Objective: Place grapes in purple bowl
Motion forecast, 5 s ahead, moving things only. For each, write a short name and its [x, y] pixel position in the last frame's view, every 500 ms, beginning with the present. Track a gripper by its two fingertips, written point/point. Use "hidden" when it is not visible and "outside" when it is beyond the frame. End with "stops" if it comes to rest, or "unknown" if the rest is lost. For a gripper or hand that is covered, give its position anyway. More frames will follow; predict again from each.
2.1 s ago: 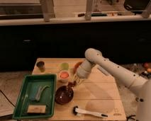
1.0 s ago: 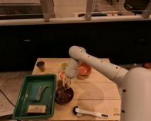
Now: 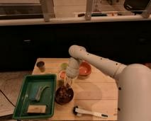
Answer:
bunch of dark red grapes: [64, 91] [65, 93] [66, 94] stops
robot's right gripper: [72, 91]/[62, 87] [75, 92]/[59, 85] stops

